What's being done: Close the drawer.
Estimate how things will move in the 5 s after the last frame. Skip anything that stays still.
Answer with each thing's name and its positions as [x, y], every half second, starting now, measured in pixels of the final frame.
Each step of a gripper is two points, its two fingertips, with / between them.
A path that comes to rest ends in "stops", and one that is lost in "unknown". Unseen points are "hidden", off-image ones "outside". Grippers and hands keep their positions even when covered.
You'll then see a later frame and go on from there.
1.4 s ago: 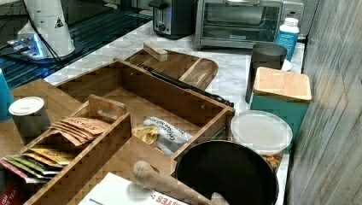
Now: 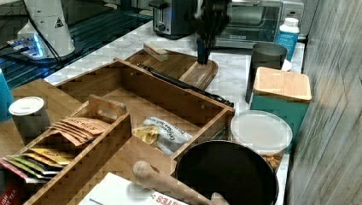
wooden drawer with black handle: [146, 110] [146, 110] [146, 110] [140, 114] [135, 118] [117, 130] [100, 142] [86, 152] [83, 155] stops
white and yellow snack bag: [161, 135] [161, 135] [161, 135] [155, 139] [150, 143] hidden hidden hidden hidden hidden hidden
black robot gripper: [201, 64]/[204, 62] [204, 72]/[206, 70] [206, 80]/[209, 78] [193, 88]/[197, 86] [181, 96]/[184, 94] [168, 110]/[171, 108] [154, 122]/[157, 120] [139, 132]/[142, 130] [136, 134]/[139, 132] stops

